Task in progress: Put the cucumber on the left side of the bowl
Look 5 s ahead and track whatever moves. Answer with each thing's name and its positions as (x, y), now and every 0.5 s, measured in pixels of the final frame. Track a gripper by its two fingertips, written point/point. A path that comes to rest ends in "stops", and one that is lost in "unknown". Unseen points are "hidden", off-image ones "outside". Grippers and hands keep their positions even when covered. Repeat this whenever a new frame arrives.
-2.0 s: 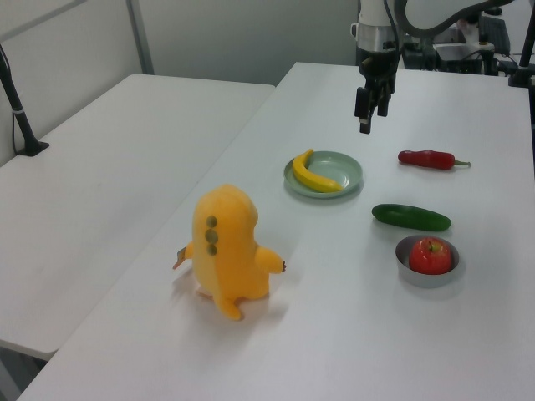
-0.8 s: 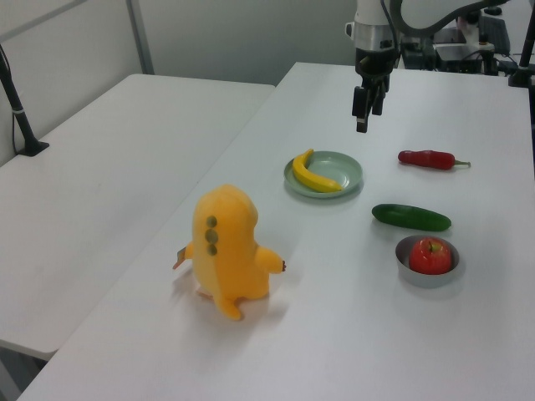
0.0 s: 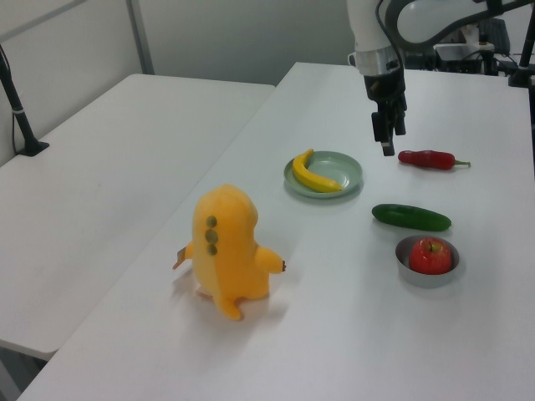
green cucumber: (411, 217) (411, 217) (411, 217) (411, 217) (411, 217) (411, 217) (410, 217) (405, 214) (393, 201) (382, 186) (381, 180)
gripper: (401, 137)/(391, 156) (403, 144)/(393, 164) (396, 151)/(386, 171) (417, 161)/(408, 181) (419, 181)/(412, 202) (415, 199)/(409, 222) (411, 214)/(408, 228) (406, 212)/(403, 223) (393, 198)/(390, 208) (383, 184)/(379, 194) (382, 178)/(377, 188)

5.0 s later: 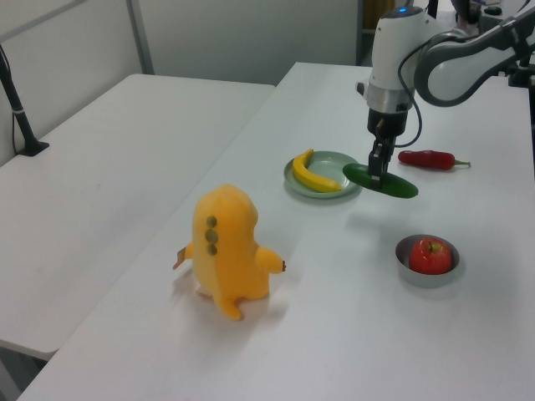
green cucumber: (380, 180) (389, 177) (398, 203) (416, 237) (417, 262) (417, 274) (427, 292) (430, 297) (429, 302) (430, 298) (430, 298)
gripper: (382, 179)/(377, 188) (390, 175)/(384, 183) (399, 202)/(392, 211) (419, 236)/(413, 248) (419, 258)/(413, 271) (418, 272)/(412, 286) (419, 272)/(411, 290) (418, 261)/(407, 288) (395, 223)/(383, 247) (386, 174)/(374, 195) (390, 132)/(380, 150)

